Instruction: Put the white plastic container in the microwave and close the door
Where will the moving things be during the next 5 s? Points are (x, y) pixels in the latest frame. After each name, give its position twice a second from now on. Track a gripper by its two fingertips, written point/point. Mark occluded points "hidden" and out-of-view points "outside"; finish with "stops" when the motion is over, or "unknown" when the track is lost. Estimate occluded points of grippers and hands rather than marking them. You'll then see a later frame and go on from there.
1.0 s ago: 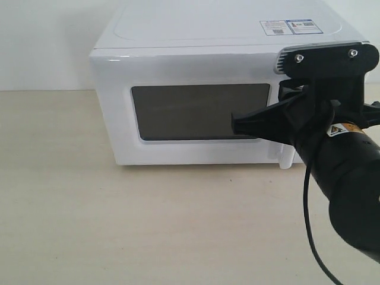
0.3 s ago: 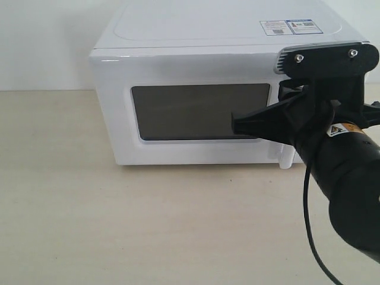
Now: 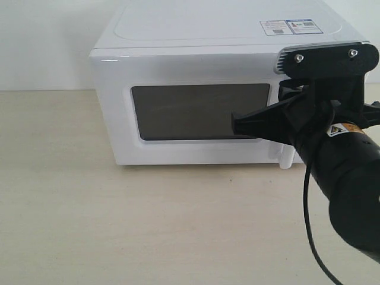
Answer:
black robot gripper: (283, 84)/(294, 84) (283, 84)/(294, 84) (283, 84)/(294, 84) (283, 84)/(294, 84) (285, 80)/(296, 80) (324, 33)/(335, 33) outside outside outside outside outside

